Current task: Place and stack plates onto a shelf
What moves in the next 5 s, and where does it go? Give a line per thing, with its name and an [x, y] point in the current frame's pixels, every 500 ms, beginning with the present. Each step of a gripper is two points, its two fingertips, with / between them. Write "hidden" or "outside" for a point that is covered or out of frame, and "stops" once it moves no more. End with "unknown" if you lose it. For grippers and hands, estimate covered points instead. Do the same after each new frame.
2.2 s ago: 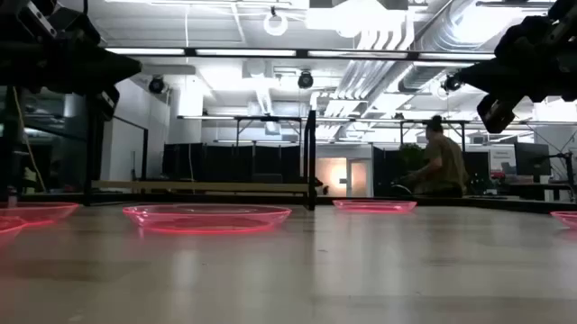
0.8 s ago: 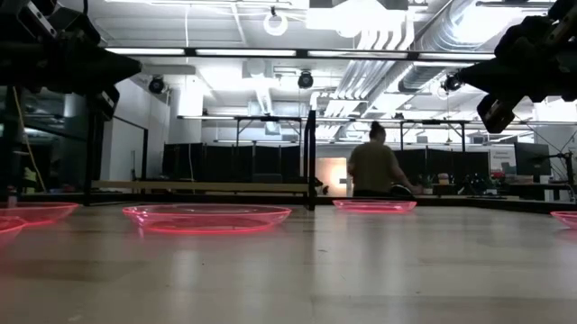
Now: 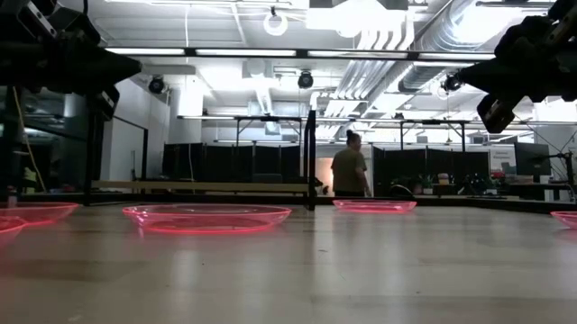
pink translucent plate: hidden hidden hidden hidden hidden hidden hidden hidden hidden [243, 126] [233, 160]
robot's right gripper: [461, 79]/[461, 79] [456, 70]/[456, 70] outside outside outside outside outside outside outside [277, 125]/[277, 125] [252, 168]/[252, 168]

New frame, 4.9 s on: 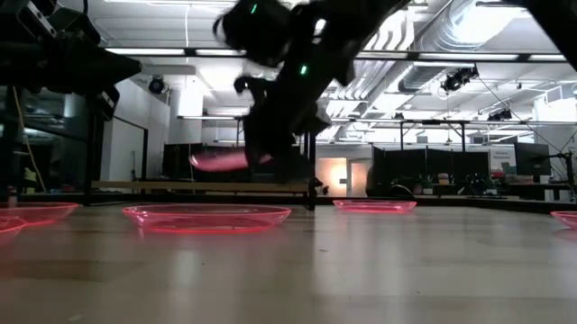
pink translucent plate: [231, 160] [240, 163] [243, 174] [244, 176] [249, 179] stops
robot's left gripper: [134, 51]/[134, 51] [134, 51]/[134, 51] [134, 51]/[134, 51] [134, 51]/[134, 51] [134, 51]/[134, 51] [134, 51]/[134, 51] [134, 51]/[134, 51] [134, 51]/[134, 51] [137, 1]/[137, 1] [146, 29]/[142, 11] [73, 142]/[60, 116]
robot's right gripper: [251, 163]/[251, 163] [255, 161]/[255, 161] [260, 170]/[260, 170] [260, 173]/[260, 174] [258, 165]/[264, 177] [259, 138]/[275, 148] [356, 83]/[371, 92] [500, 99]/[499, 106] outside/[389, 17] outside/[375, 6] outside/[373, 11]

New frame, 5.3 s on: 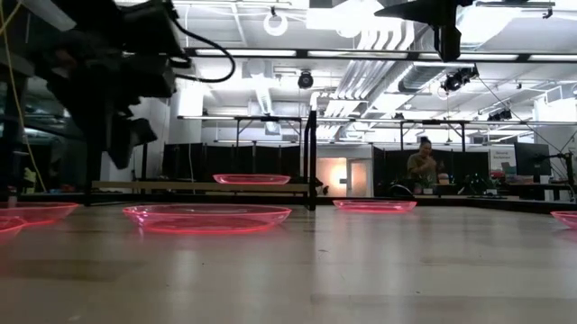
pink translucent plate: [23, 213] [23, 213] [23, 213] [23, 213] [22, 213] [29, 212] [113, 160] [197, 108] [205, 120] [191, 139] [182, 150]
robot's left gripper: [118, 151]/[101, 132] [88, 173]/[61, 161] [86, 203]/[50, 198] [66, 206]/[39, 202] [53, 206]/[23, 201] [63, 194]/[62, 194] [144, 106]/[144, 106] [177, 73]/[177, 73] [163, 104]/[163, 104] [152, 134]/[152, 134] [139, 147]/[139, 147]

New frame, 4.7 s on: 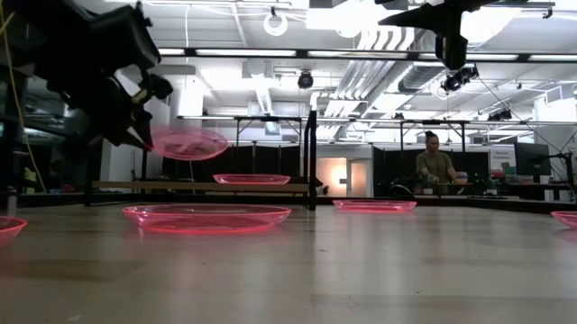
pink translucent plate: [187, 143] [178, 154] [172, 165] [174, 177] stops
pink translucent plate: [207, 218] [207, 218] [207, 218] [207, 218] [207, 218] [207, 218] [207, 218] [207, 218] [206, 218] [194, 218] [196, 212]
robot's left gripper: [148, 140]/[148, 140] [132, 152]/[132, 152] [134, 153]/[136, 152] [126, 151]/[139, 143] [195, 84]/[204, 71] outside outside outside outside stops
robot's right gripper: [376, 6]/[378, 21] [376, 6]/[378, 21] [376, 6]/[378, 22] [376, 6]/[378, 22] outside/[374, 8] outside [315, 4]/[320, 20] [286, 183]/[298, 189] [271, 203]/[283, 209] [259, 211]/[271, 217] [268, 193]/[268, 193]

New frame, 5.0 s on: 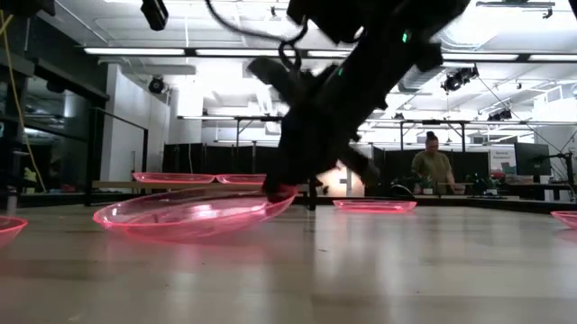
pink translucent plate: [196, 212] [196, 224] [196, 224] [196, 224] [196, 224] [184, 223] [172, 221] [203, 171] [235, 121] [246, 100] [252, 146]
robot's right gripper: [268, 193]/[268, 193] [318, 137]/[318, 137] [297, 169]/[311, 181] [271, 164]/[291, 192] [241, 212]/[269, 224] [238, 224]/[266, 237] [256, 234]/[258, 235] [324, 190]/[324, 190] [362, 123]/[362, 123] [291, 107]/[291, 107] [287, 149]/[287, 149]

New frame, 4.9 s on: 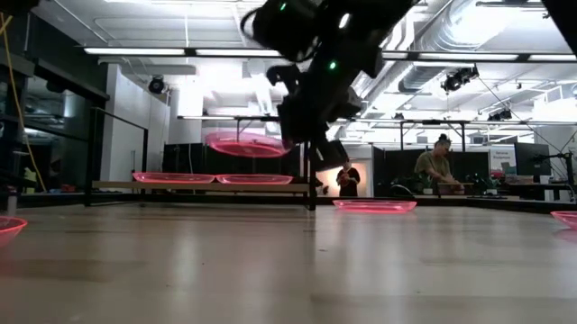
pink translucent plate: [250, 145] [259, 149] [255, 162] [250, 158] [252, 168] [258, 175] stops
robot's left gripper: outside outside outside outside outside outside outside outside outside outside [77, 63]/[77, 62]
robot's right gripper: [286, 145]/[286, 145] [290, 148]/[290, 148] [290, 156]/[290, 156] [286, 149]/[286, 149] [282, 150]/[290, 159] [281, 138]/[293, 148] [262, 113]/[276, 120] [289, 88]/[301, 92] [338, 37]/[347, 57] [343, 29]/[350, 51] [353, 43]/[360, 63]

